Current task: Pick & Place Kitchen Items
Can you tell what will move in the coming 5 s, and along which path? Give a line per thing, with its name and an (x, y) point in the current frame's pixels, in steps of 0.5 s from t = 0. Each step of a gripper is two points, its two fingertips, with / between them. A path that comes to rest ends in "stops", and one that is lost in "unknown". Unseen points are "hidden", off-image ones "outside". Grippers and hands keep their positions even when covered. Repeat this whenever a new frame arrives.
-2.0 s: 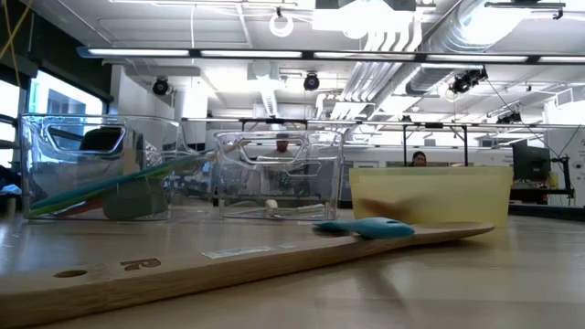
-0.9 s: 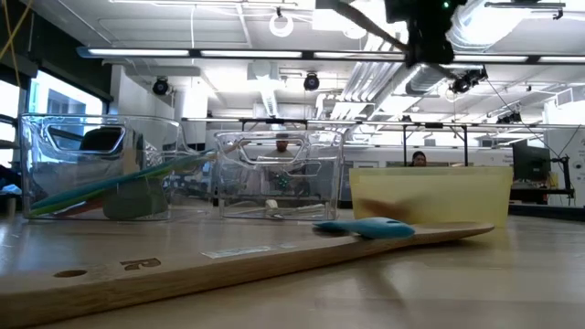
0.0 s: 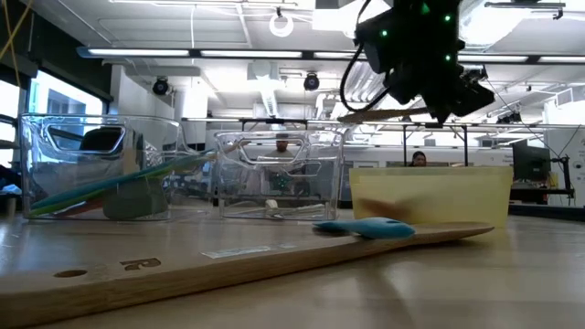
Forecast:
small wooden spoon: (395, 113) (441, 154) (439, 154) (411, 159) (428, 179) (433, 181) (443, 186) (459, 189) (457, 200) stops
yellow plastic bin: (431, 196) (431, 196) (431, 196) (434, 196) (442, 190) (450, 196) (458, 196) (469, 196) stops
robot's right gripper: (440, 119)/(435, 115) (476, 136)/(469, 134) (453, 143)/(446, 140) (432, 163)/(426, 159) (441, 180)/(434, 177) (440, 183)/(436, 181) (446, 187)/(430, 178) (455, 181)/(428, 167) (464, 168)/(434, 153) (453, 106)/(426, 84) outside

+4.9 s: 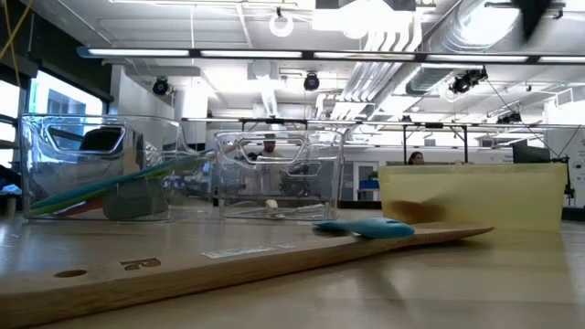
teal silicone spatula: (366, 228) (366, 228) (366, 228) (366, 228) (366, 228) (366, 228) (366, 228) (360, 228) (342, 227) (327, 225) (325, 225)
large wooden spoon: (238, 265) (238, 265) (238, 265) (238, 265) (238, 265) (238, 265) (238, 265) (237, 265) (230, 258) (224, 250) (224, 249)
robot's left gripper: outside outside outside outside outside outside outside outside outside (219, 39)/(192, 43) (241, 134)/(230, 153)
robot's right gripper: outside/(528, 44) outside outside (493, 140)/(402, 94) (422, 237)/(373, 165) (433, 299)/(375, 221) (404, 299)/(360, 231) (386, 294)/(352, 237) (371, 277)/(363, 265) (380, 289)/(377, 286) (379, 290)/(377, 288)

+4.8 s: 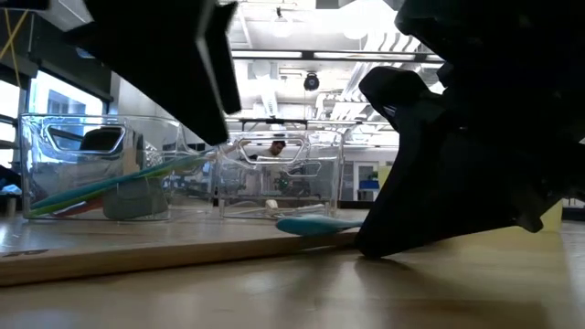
teal silicone spatula: (325, 225) (325, 225) (325, 225) (326, 225) (325, 226) (314, 226) (319, 221) (328, 217) stops
large wooden spoon: (224, 249) (224, 249) (224, 249) (224, 250) (224, 251) (224, 251) (224, 245) (224, 239) (228, 237) (232, 236) (238, 236)
robot's left gripper: (230, 108)/(215, 135) (248, 154)/(255, 146) (284, 174)/(354, 148) (265, 223)/(338, 215) (263, 269)/(316, 275) (272, 269)/(286, 273) (275, 229)/(287, 232) (275, 226)/(287, 229) (275, 227)/(287, 229) (247, 225)/(255, 229) (256, 227)/(264, 231)
robot's right gripper: (381, 291)/(379, 289) (389, 284)/(389, 284) (426, 275)/(425, 274) (451, 275)/(451, 274) (459, 275)/(459, 275) (461, 276)/(461, 276) (474, 272)/(474, 272) (451, 130)/(451, 129) (464, 149)/(451, 126) (437, 215)/(420, 184) (419, 222)/(406, 194)

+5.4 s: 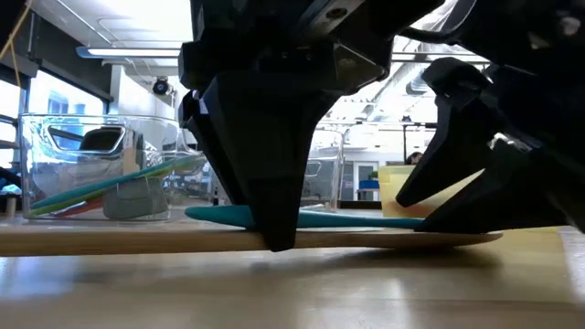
teal silicone spatula: (329, 219) (329, 218) (346, 188) (358, 161) (393, 140) (400, 116) (388, 2) hidden hidden hidden hidden
large wooden spoon: (245, 239) (249, 244) (260, 244) (263, 252) (263, 259) stops
robot's left gripper: (261, 231)/(271, 234) (266, 233)/(278, 234) (284, 231)/(296, 230) (284, 225)/(295, 224) (262, 202)/(272, 199) (171, 47)/(169, 39) outside outside outside outside outside
robot's right gripper: (412, 232)/(398, 202) (403, 261)/(390, 229) (402, 261)/(397, 250) (405, 263)/(404, 263) (416, 202)/(416, 201) (421, 168)/(421, 168) (373, 17)/(373, 17) outside outside outside outside

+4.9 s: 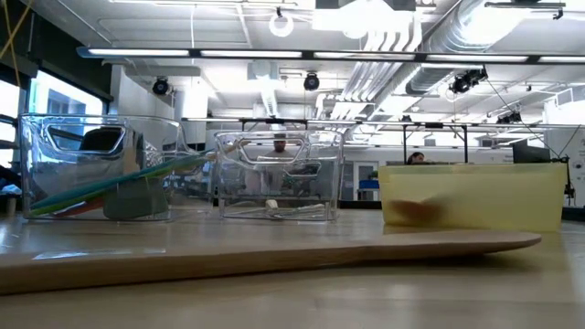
teal silicone spatula: hidden hidden hidden hidden (229, 26) (187, 48) (122, 85) (101, 110) (108, 112) (110, 144) (111, 173)
robot's left gripper: outside outside outside outside outside outside (142, 53)/(143, 52) (148, 74)/(150, 74) (150, 72)/(151, 71) (150, 100)/(151, 99) (159, 103)/(166, 96)
robot's right gripper: outside outside outside outside outside (346, 22)/(352, 25) (347, 26)/(351, 32) (339, 41)/(344, 49) (333, 59)/(338, 65) stops

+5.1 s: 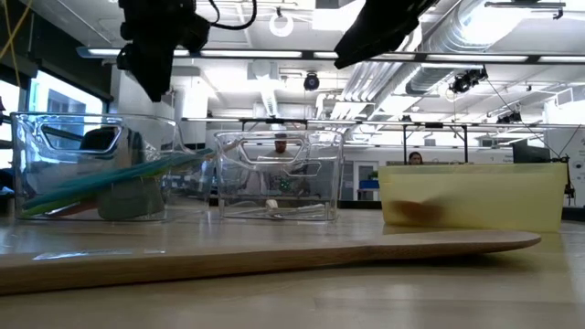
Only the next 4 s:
large wooden spoon: (263, 259) (263, 259) (263, 259) (263, 259) (263, 259) (263, 259) (260, 264) (257, 269) (254, 274)
robot's left gripper: (158, 101)/(165, 92) (167, 33)/(168, 1) outside (20, 17)/outside outside outside outside outside outside
robot's right gripper: (335, 54)/(335, 66) outside outside outside (466, 122)/(450, 130) (485, 226)/(485, 226) outside outside outside

